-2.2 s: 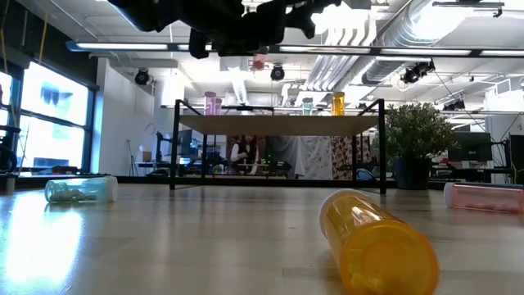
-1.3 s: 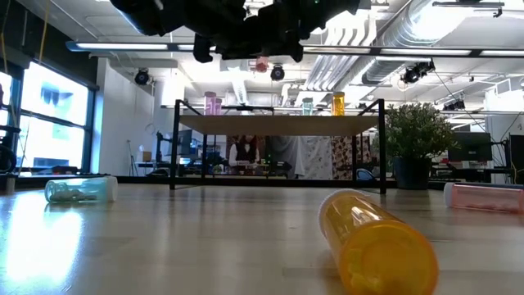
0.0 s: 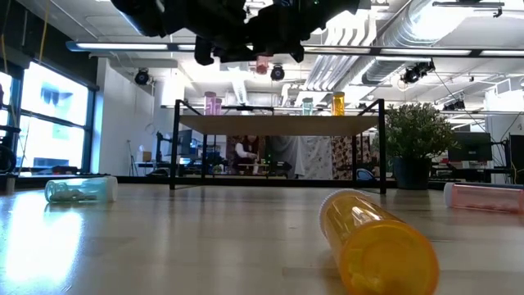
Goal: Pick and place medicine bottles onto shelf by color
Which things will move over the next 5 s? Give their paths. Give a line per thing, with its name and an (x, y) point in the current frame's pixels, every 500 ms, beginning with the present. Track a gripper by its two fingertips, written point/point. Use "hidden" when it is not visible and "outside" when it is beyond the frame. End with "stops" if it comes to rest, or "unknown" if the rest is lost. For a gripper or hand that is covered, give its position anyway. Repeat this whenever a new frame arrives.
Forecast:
pink medicine bottle: (263, 61) (269, 68) (263, 71) (257, 74) (260, 88) (263, 101) (261, 102) (260, 104) (256, 108) stops
robot's left gripper: (258, 56)/(272, 53) (242, 47)/(259, 42) (234, 49)/(246, 40) (218, 45)/(226, 35) (209, 44)/(217, 35) stops
robot's right gripper: (259, 45)/(260, 52) (264, 55)/(266, 61) (259, 41)/(262, 46) (252, 60)/(256, 64) (252, 79)/(258, 83) (256, 91)/(264, 94) (256, 93)/(264, 96) (254, 96)/(262, 98) (249, 100)/(257, 103) (252, 102)/(260, 105) (249, 103)/(263, 106)

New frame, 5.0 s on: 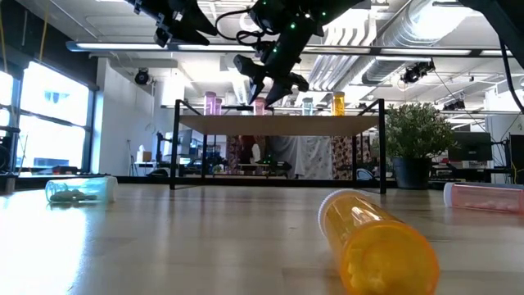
robot's left gripper: (210, 43)/(217, 35) (210, 43)/(217, 35) (210, 43)/(217, 35) (209, 45)/(216, 37) (209, 45)/(216, 37) (209, 45)/(216, 37) (209, 45)/(216, 37) (209, 45)/(216, 37) (209, 45)/(216, 37) (200, 51)/(205, 41) (187, 55)/(188, 39)
robot's right gripper: (249, 103)/(263, 106) (249, 101)/(262, 105) (257, 75)/(270, 80) (286, 60)/(298, 69) (299, 75)/(313, 82) (297, 89)/(311, 94) (299, 98)/(313, 102) (296, 96)/(309, 101) (293, 86)/(306, 91) (299, 49)/(311, 59) (328, 51)/(337, 61)

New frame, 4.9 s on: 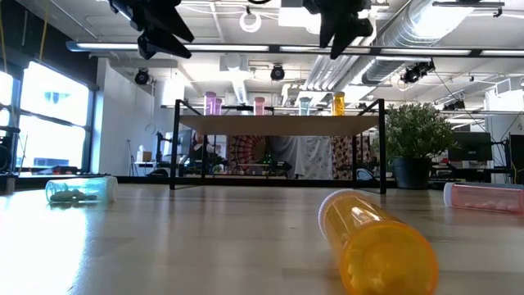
teal medicine bottle: (81, 190) (81, 190) (81, 190) (81, 190) (81, 190) (82, 190) (79, 190) (85, 188) (159, 118) (238, 40) (264, 11)
robot's left gripper: (191, 56)/(193, 41) (163, 57)/(160, 38) (116, 87)/(104, 65) (89, 132)/(70, 119) (83, 165)/(63, 163) (85, 186)/(65, 190) (82, 199)/(62, 206) (81, 201)/(74, 203) (162, 135)/(158, 129) (251, 49)/(251, 38) (273, 25)/(274, 15)
robot's right gripper: (323, 49)/(333, 59) (371, 65)/(375, 75) (406, 73)/(412, 85) (396, 78)/(403, 89) (391, 76)/(398, 88) (386, 74)/(393, 87) (385, 74)/(393, 87) (379, 71)/(387, 85) outside/(332, 30) outside outside/(282, 3)

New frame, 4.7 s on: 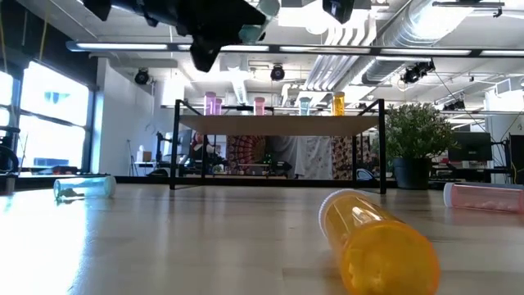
teal medicine bottle: (260, 20) (267, 6) hidden hidden hidden (271, 2) (296, 13) (331, 8) (327, 45) (318, 71) (306, 88)
robot's left gripper: (265, 35)/(265, 24) (275, 18)/(277, 9) (278, 1)/outside outside outside (278, 8)/outside (270, 32)/(275, 17) (255, 27)/(259, 15) (245, 32)/(250, 21) stops
robot's right gripper: outside outside/(280, 5) outside outside outside outside (282, 6)/(287, 15) (324, 5)/(331, 9) (325, 43)/(333, 47) (314, 61)/(320, 66) (302, 76)/(308, 78)

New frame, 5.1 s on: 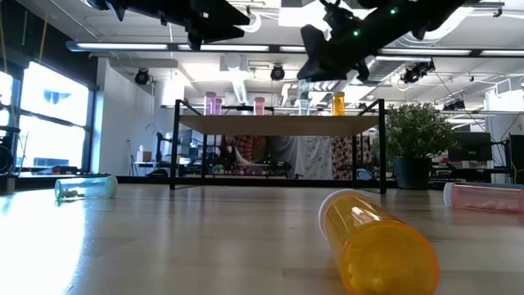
teal medicine bottle: (304, 92) (302, 104) (305, 105) stops
robot's left gripper: (244, 34)/(249, 23) (243, 40)/(248, 30) (243, 40)/(248, 30) (243, 40)/(248, 30) (243, 40)/(248, 30) (243, 39)/(248, 30) (243, 42)/(247, 33) (240, 49)/(245, 41) stops
robot's right gripper: (299, 78)/(305, 80) (294, 92)/(301, 93) (297, 98)/(304, 99) (298, 99)/(307, 99) (296, 98)/(309, 100) (298, 91)/(311, 93) (289, 51)/(301, 54) (304, 42)/(309, 52) (298, 77)/(302, 86) (302, 89)/(307, 95) (302, 90)/(308, 96)

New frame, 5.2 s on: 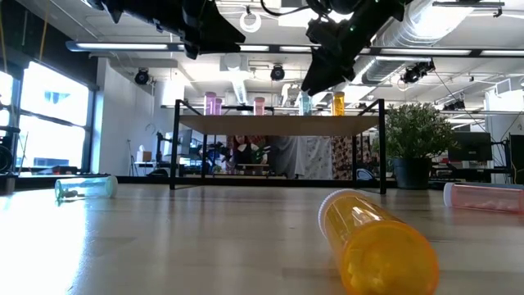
pink medicine bottle: (486, 197) (486, 197) (486, 197) (486, 197) (486, 197) (486, 197) (486, 197) (486, 197) (483, 197) (437, 174) (365, 136)
robot's left gripper: (240, 49)/(245, 41) (240, 50)/(244, 42) (232, 53)/(235, 45) (230, 52)/(234, 42) (230, 51)/(234, 40) (230, 52)/(235, 40) (230, 52)/(235, 40) (230, 53)/(235, 40) (230, 53)/(235, 40) (230, 52)/(235, 40) (220, 56)/(223, 40)
robot's right gripper: (302, 91)/(309, 95) (301, 84)/(308, 92) (329, 45)/(335, 59) (403, 65)/(402, 81) (472, 102)/(469, 118) (497, 159)/(497, 172) (491, 179)/(493, 190) (506, 197)/(508, 206) (499, 210)/(503, 214) (484, 200)/(486, 204) (379, 150)/(381, 159)

